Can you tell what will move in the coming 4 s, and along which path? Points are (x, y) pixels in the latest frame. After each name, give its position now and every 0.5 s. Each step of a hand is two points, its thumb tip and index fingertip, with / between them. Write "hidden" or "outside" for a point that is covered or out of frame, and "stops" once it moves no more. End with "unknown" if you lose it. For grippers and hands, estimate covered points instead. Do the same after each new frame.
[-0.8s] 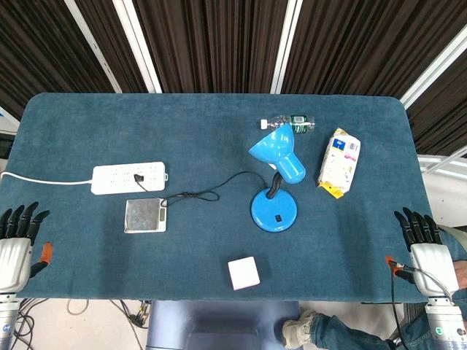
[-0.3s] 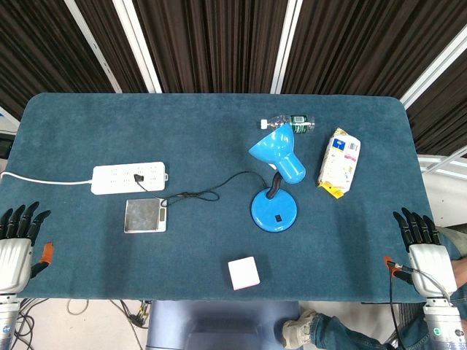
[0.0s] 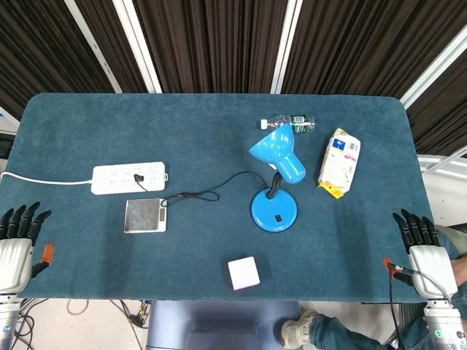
right hand: (385, 258)/(393, 213) (370, 263)/(373, 217) (331, 251)/(325, 214) (297, 242)/(283, 213) (289, 245)/(277, 216) (289, 246)/(277, 217) (291, 248)/(277, 219) (292, 247)/(277, 219) (324, 250)/(318, 206)

